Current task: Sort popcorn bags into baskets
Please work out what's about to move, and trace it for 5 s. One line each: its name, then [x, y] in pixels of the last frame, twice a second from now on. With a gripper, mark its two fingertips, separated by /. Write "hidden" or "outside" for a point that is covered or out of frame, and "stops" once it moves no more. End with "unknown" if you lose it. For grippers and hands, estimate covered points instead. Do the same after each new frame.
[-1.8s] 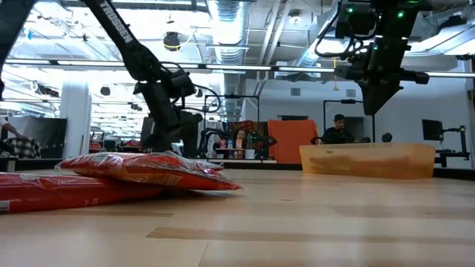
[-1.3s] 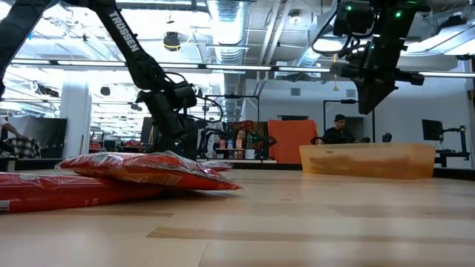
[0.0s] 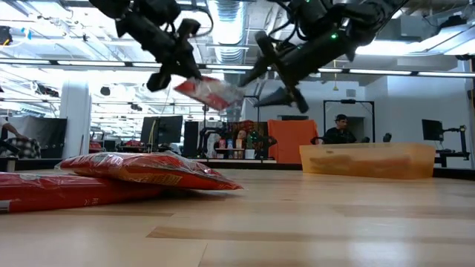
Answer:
red popcorn bag: [210, 92] [208, 81] [206, 70] [257, 60] [322, 61] [339, 96] [327, 97] [319, 38] [315, 31] [311, 32] [309, 32]
robot's left gripper: [203, 79]/[204, 79] [205, 62]/[205, 62] [205, 64]/[206, 62] [201, 69]/[210, 53] [200, 71]/[210, 51] [199, 73]/[209, 54] [200, 71]/[210, 52] [245, 54]/[248, 30] [272, 62]/[273, 37] [284, 39]/[283, 13] [288, 34]/[287, 16]
robot's right gripper: [240, 86]/[254, 106] [219, 70]/[228, 93] [214, 71]/[214, 73] [261, 62]/[261, 63] [328, 69]/[328, 68] [346, 97]/[346, 96] [335, 98]/[335, 97] [328, 45]/[327, 42] [325, 39]/[324, 36] [320, 40]/[319, 37] [318, 41]/[317, 38]

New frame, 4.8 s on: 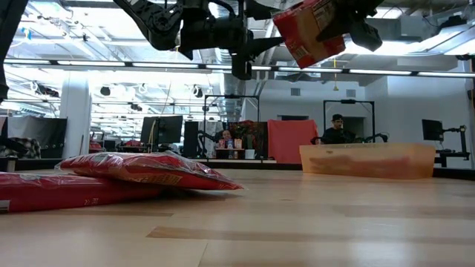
red popcorn bag: [309, 32] [309, 32] [309, 31] [308, 35] [305, 33] [307, 28] [316, 37] [326, 54] [336, 71] [337, 99] [336, 131]
robot's left gripper: [287, 35]/[287, 12] [289, 27]/[289, 17] [289, 23]/[289, 22] [286, 29]/[286, 28] [286, 29]/[286, 28] [287, 29]/[286, 28] [290, 25]/[290, 24] [289, 41]/[290, 32] [272, 54]/[271, 25] stops
robot's right gripper: [319, 40]/[318, 37] [317, 41]/[317, 38] [316, 42]/[315, 37] [335, 56]/[339, 51] [319, 19]/[334, 42] [337, 5]/[347, 31] [323, 22]/[332, 45] [320, 36]/[321, 38] [342, 53]/[343, 55] [361, 96]/[364, 97] [347, 119]/[350, 121]

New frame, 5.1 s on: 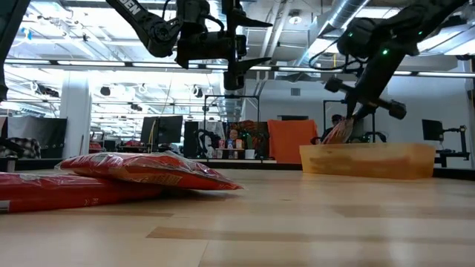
red popcorn bag: [335, 137] [335, 147] [335, 154] stops
red popcorn bag: hidden hidden hidden hidden hidden hidden [165, 160] [217, 128] [247, 92] [253, 84] [236, 106]
robot's left gripper: [273, 53]/[272, 23] [272, 55]/[271, 25] [263, 82]/[267, 52] [201, 147]/[212, 127] [161, 153]/[163, 140] [130, 182]/[129, 175] [129, 181]/[129, 180] [205, 120]/[205, 120] [234, 80]/[234, 80] [241, 67]/[241, 67] [245, 56]/[245, 56]
robot's right gripper: [345, 123]/[348, 125] [340, 127]/[354, 132] [340, 113]/[358, 121] [334, 115]/[350, 122] [332, 113]/[347, 120] [332, 113]/[347, 120] [329, 110]/[342, 117] [306, 83]/[319, 99] [274, 70]/[288, 94] [262, 70]/[273, 94] [269, 78]/[283, 101]

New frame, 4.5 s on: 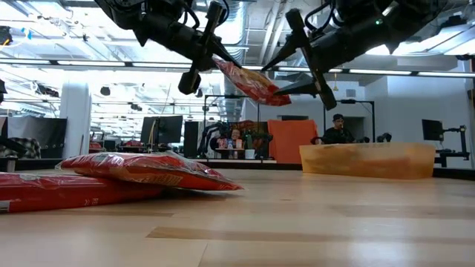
red popcorn bag: [253, 84] [236, 106] [235, 170] [235, 170] [236, 169] [240, 165] [247, 137] [258, 101] [267, 88] [278, 92] [320, 92]
robot's left gripper: [241, 67]/[241, 67] [245, 56]/[245, 56] [232, 77]/[233, 77] [207, 125]/[216, 115] [200, 175]/[212, 169] [205, 176]/[206, 175] [230, 122]/[230, 122] [235, 100]/[235, 100] [244, 86]/[244, 86] [246, 91]/[248, 87] [245, 87]/[249, 70]
robot's right gripper: [262, 70]/[273, 94] [269, 78]/[283, 101] [273, 88]/[284, 100] [274, 89]/[286, 102] [276, 92]/[288, 105] [276, 93]/[289, 107] [283, 90]/[282, 92] [287, 91]/[285, 83] [286, 94]/[286, 85] [290, 95]/[290, 95] [297, 96]/[297, 96]

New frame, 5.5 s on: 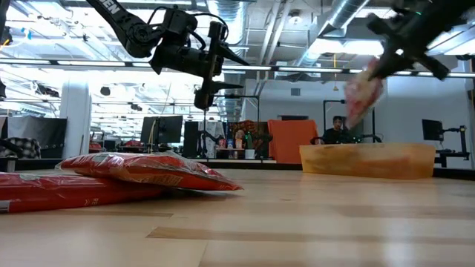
red popcorn bag: [364, 92] [386, 131] [401, 137] [402, 146] [401, 148] [399, 149] [395, 152] [390, 154] stops
red popcorn bag: [150, 171] [150, 171] [150, 171] [150, 171] [150, 171] [150, 171] [150, 171] [150, 171] [150, 171] [151, 171] [160, 172]
robot's left gripper: [246, 84]/[250, 64] [246, 84]/[251, 65] [246, 84]/[249, 64] [242, 84]/[245, 65] [237, 92]/[241, 72] [232, 102]/[237, 82] [231, 99]/[236, 79] [200, 76]/[200, 50] [104, 85]/[72, 68] [97, 140]/[58, 135] [114, 158]/[78, 162]
robot's right gripper: [366, 80]/[367, 81] [392, 118]/[395, 120] [390, 119]/[409, 129] [392, 107]/[412, 116] [407, 113]/[419, 117] [414, 134]/[422, 133] [410, 146]/[416, 144] [391, 119]/[398, 119] [387, 116]/[393, 116] [377, 114]/[382, 115] [377, 114]/[383, 115]

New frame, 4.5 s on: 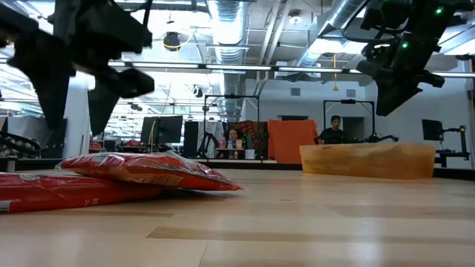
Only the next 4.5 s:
red popcorn bag: [150, 171] [160, 172] [167, 173] [180, 173] [177, 174] [177, 174] [177, 174] [177, 174] [184, 175] [203, 175]
robot's left gripper: [97, 136]/[58, 130] [113, 159]/[78, 162] [124, 152]/[87, 159] [135, 169]/[103, 180] [126, 183]/[125, 183] [146, 139]/[146, 139] [182, 130]/[182, 130] [177, 150]/[165, 145] [154, 186]/[140, 185] [142, 190]/[142, 189]
robot's right gripper: [377, 114]/[382, 115] [377, 114]/[383, 115] [377, 114]/[383, 115] [377, 115]/[383, 115] [374, 114]/[380, 114] [335, 82]/[338, 87] [336, 72]/[339, 83] [335, 71]/[340, 85] stops

